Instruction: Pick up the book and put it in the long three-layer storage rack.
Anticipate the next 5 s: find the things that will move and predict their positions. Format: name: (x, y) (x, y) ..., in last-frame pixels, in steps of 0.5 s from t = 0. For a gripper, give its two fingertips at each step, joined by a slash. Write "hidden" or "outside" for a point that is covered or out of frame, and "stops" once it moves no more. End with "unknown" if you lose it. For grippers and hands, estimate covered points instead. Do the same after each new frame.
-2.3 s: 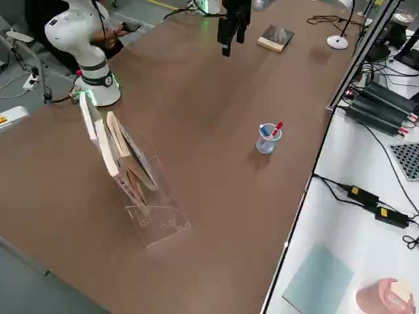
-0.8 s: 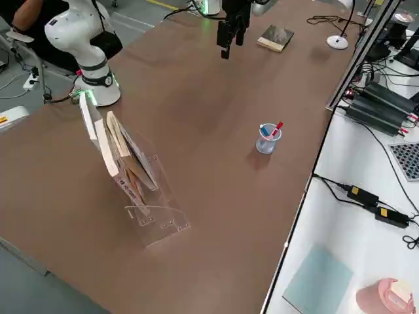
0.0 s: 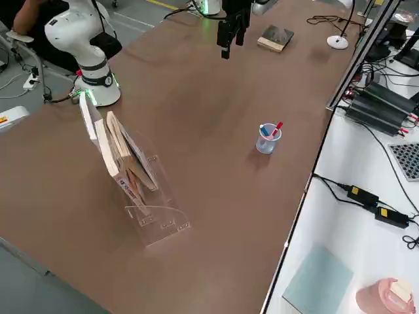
right gripper: outside outside (293, 13)/(294, 11) (292, 17)/(293, 12) (290, 22)/(291, 13) (290, 26)/(291, 17) (289, 29)/(291, 20) (289, 31)/(290, 22) (288, 33)/(289, 24) stops

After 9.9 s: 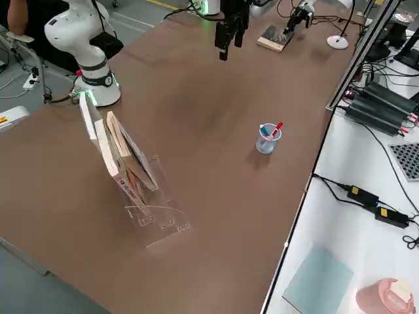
dark-covered paperback book: (276, 38) (275, 36) (275, 34) (276, 30) (277, 23) (278, 18) (276, 20) (274, 23) (271, 27) (269, 31) (270, 30)
left gripper: (223, 60)/(238, 46) (223, 58)/(237, 45) (222, 57)/(237, 43) (220, 50)/(235, 37) (215, 37)/(231, 24) (214, 34)/(231, 21) (215, 38)/(231, 25) (216, 42)/(232, 29) (222, 43)/(229, 32) (228, 44)/(227, 35) (231, 41)/(226, 34)
right gripper: (284, 37)/(284, 33) (284, 33)/(284, 30) (285, 30)/(285, 27) (286, 26)/(286, 22) (288, 20)/(288, 17) (288, 16)/(289, 13) (287, 17)/(288, 14) (286, 19)/(286, 16) (283, 22)/(283, 19) (281, 25)/(281, 22) (281, 25)/(281, 22)

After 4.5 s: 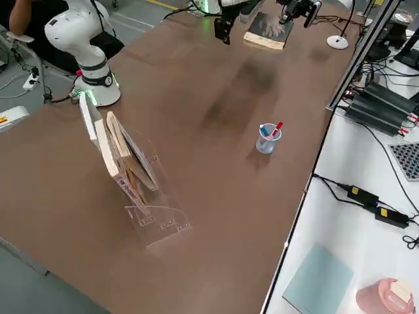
dark-covered paperback book: (269, 31) (270, 30) (266, 34) (261, 38) (257, 41) (255, 41) stops
left gripper: (228, 44)/(227, 35) (231, 41)/(226, 34) (239, 43)/(234, 34) (249, 46)/(244, 33) (253, 53)/(248, 38) (247, 67)/(245, 51) (246, 70)/(245, 55) (245, 73)/(246, 58) (245, 71)/(246, 57) (245, 67)/(247, 53) (245, 64)/(246, 50)
right gripper: (281, 25)/(281, 22) (281, 25)/(281, 22) (277, 29)/(277, 25) (272, 32)/(272, 29) (268, 35)/(268, 32) (266, 35)/(266, 32) stops

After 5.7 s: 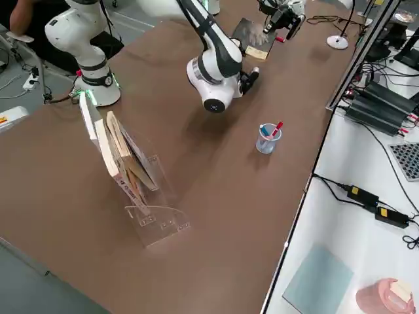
dark-covered paperback book: (253, 39) (254, 39) (254, 40) (255, 40) (255, 42) (256, 44) (255, 49) (247, 65) (236, 80) (224, 95) (213, 109)
left gripper: (243, 61)/(245, 47) (244, 59)/(246, 47) (245, 56)/(247, 46) (246, 54)/(247, 46) (247, 53)/(248, 47) (248, 52)/(248, 48) (247, 54)/(248, 52) (241, 67)/(243, 64) (230, 80)/(233, 77) (219, 92)/(223, 90) (208, 105)/(213, 103)
right gripper: (264, 34)/(264, 31) (265, 34)/(265, 31) (265, 34)/(266, 30) (266, 34)/(266, 30) (268, 36)/(270, 27) (270, 38)/(274, 24) (274, 39)/(278, 23) (283, 37)/(281, 24) (291, 27)/(287, 19) (300, 17)/(294, 13) (308, 8)/(300, 7)

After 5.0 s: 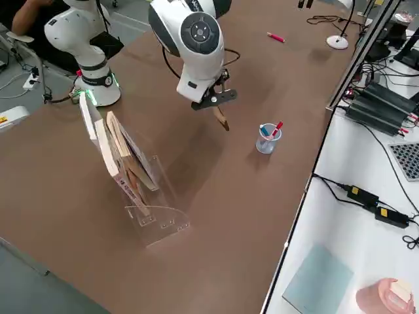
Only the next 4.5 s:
dark-covered paperback book: (213, 109) (206, 117) (198, 125) (189, 132) (181, 139) (174, 141) (169, 142) (163, 142) (157, 148) (153, 152)
left gripper: (208, 105)/(213, 103) (201, 112)/(205, 110) (191, 119)/(196, 117) (181, 126)/(187, 123) (173, 132)/(178, 129) (167, 135)/(172, 132) (161, 136)/(167, 133) (156, 137)/(162, 135) (151, 143)/(156, 141) (147, 148)/(152, 145)

